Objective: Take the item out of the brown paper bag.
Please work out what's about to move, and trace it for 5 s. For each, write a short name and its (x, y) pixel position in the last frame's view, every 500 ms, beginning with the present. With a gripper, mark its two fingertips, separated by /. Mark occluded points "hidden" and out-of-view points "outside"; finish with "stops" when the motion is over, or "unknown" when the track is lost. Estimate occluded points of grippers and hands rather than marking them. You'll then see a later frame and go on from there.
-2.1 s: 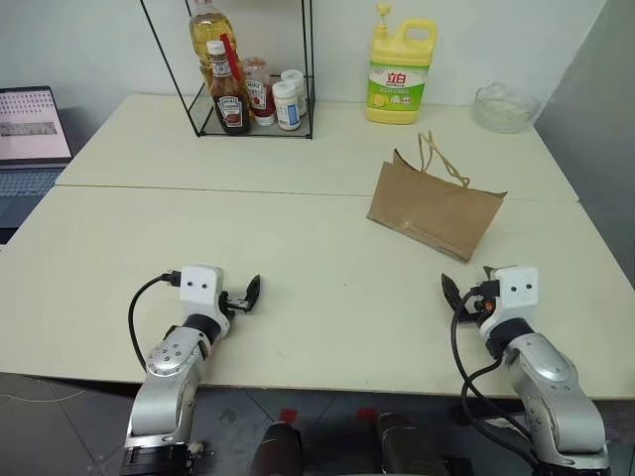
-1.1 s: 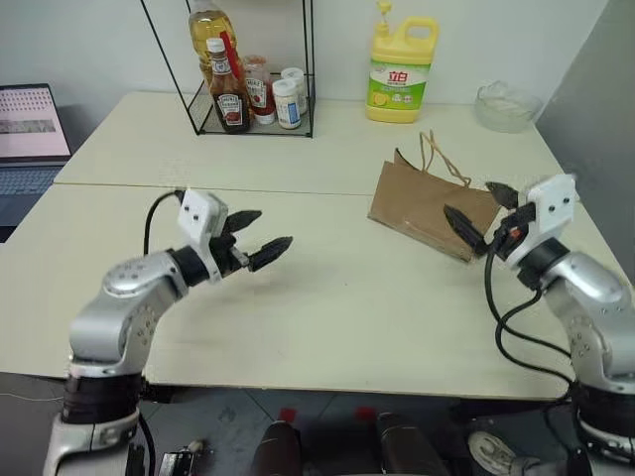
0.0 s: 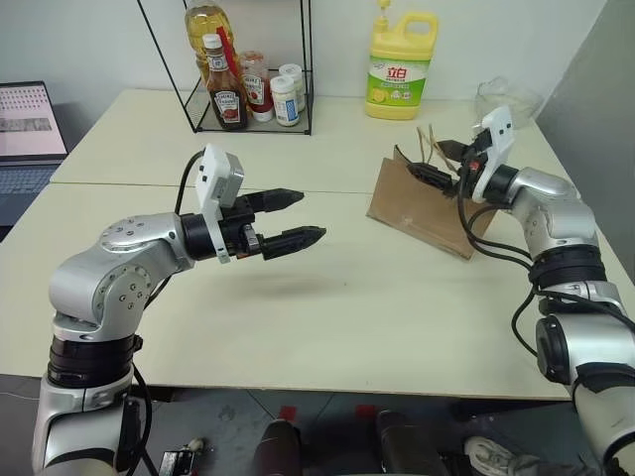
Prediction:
left gripper: (305, 194)/(326, 230) (305, 194)/(327, 230) (306, 193)/(328, 229) (305, 191)/(327, 228) (304, 190)/(327, 227) (303, 190)/(326, 227) (297, 198)/(321, 233) (289, 207)/(315, 240) stops
right gripper: (435, 143)/(407, 166) (428, 145)/(413, 157) (425, 147)/(417, 155) (435, 142)/(411, 163) (423, 152)/(420, 156) (417, 153)/(414, 157) (417, 153)/(414, 157) (417, 155)/(414, 159) (421, 154)/(418, 159) (427, 146)/(415, 158) (434, 138)/(406, 161)

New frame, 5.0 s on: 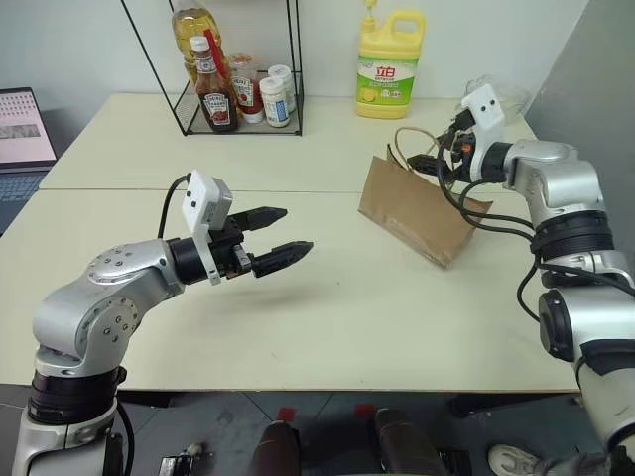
brown paper bag: (421, 207) (421, 207) (421, 207) (421, 207) (370, 198) (329, 215) (323, 223) (327, 222) (329, 222) (323, 235) (327, 277)
left gripper: (288, 211)/(314, 244) (283, 209)/(310, 241) (283, 205)/(309, 237) (282, 205)/(309, 237) (284, 217)/(314, 251) (258, 239)/(300, 264) (248, 243)/(291, 267) (225, 188)/(265, 214) (218, 141)/(250, 168) (286, 169)/(296, 209) (300, 225)/(297, 270)
right gripper: (434, 138)/(406, 161) (435, 138)/(408, 160) (406, 141)/(388, 152) (401, 143)/(398, 146) (351, 137)/(348, 141) (292, 159)/(289, 164) (285, 174)/(279, 189) (354, 174)/(337, 201) (421, 191)/(394, 220) (438, 234)/(401, 252) (444, 240)/(408, 264)

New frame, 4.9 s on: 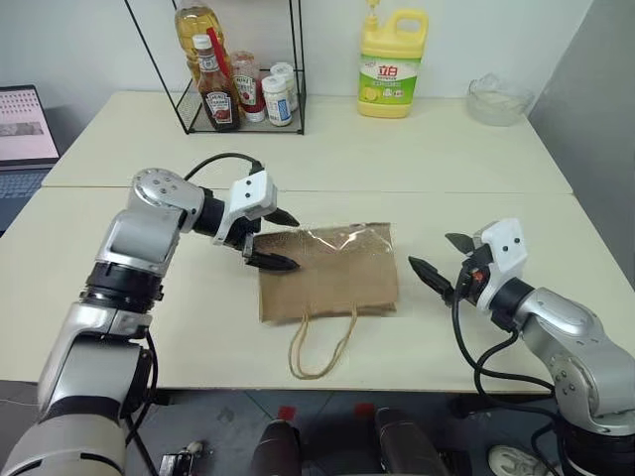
brown paper bag: (327, 274) (326, 289) (327, 288) (327, 288) (327, 282) (327, 267) (326, 263) (326, 260) (327, 251) stops
left gripper: (300, 224)/(300, 266) (303, 230)/(287, 285) (317, 318)/(290, 369) (342, 320)/(329, 355) (340, 298)/(337, 303) (336, 268)/(335, 273) (337, 261)/(336, 265) (337, 251)/(336, 255) (335, 203)/(333, 208) (333, 169)/(332, 174) (328, 162)/(327, 167)
right gripper: (444, 234)/(408, 257) (440, 263)/(411, 292) (416, 309)/(405, 357) (416, 299)/(405, 347) (408, 321)/(410, 379) (371, 314)/(377, 361) (341, 323)/(347, 356) (335, 324)/(336, 328) (344, 316)/(345, 323) (364, 309)/(366, 330) (397, 239)/(383, 288)

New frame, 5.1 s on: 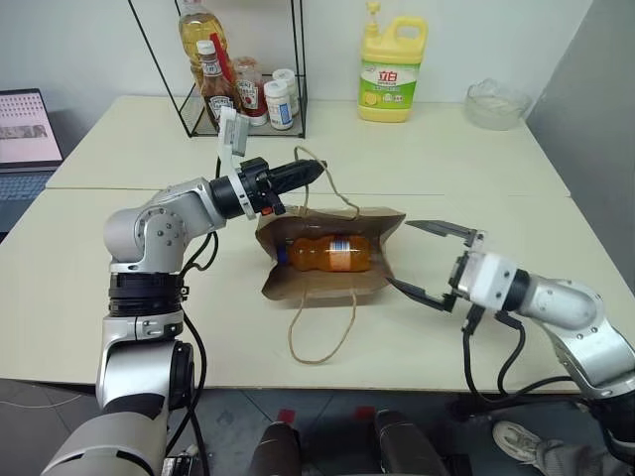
brown paper bag: (328, 253) (330, 246) (330, 246) (334, 250) (338, 257) (343, 257) (349, 253) (340, 232) (338, 229) (331, 224) (323, 219)
orange drink bottle: (326, 254) (328, 251) (328, 251) (328, 253) (327, 256) (331, 258) (336, 255) (350, 229) (481, 159) (478, 195) (465, 219)
left gripper: (326, 162)/(325, 167) (328, 155)/(327, 160) (332, 158)/(331, 163) (338, 157)/(337, 162) (342, 157)/(340, 163) (342, 156)/(340, 162) (340, 156)/(338, 162) (342, 144)/(341, 149) (340, 153)/(339, 158) (317, 147)/(323, 153) (286, 141)/(301, 147)
right gripper: (405, 222)/(386, 278) (313, 234)/(313, 240) (306, 241)/(306, 245) (323, 239)/(322, 258) (335, 236)/(333, 274) (340, 240)/(338, 277) (350, 236)/(348, 274) (380, 207)/(366, 263) (506, 152)/(463, 185) (499, 183)/(458, 211) (479, 195)/(435, 223)

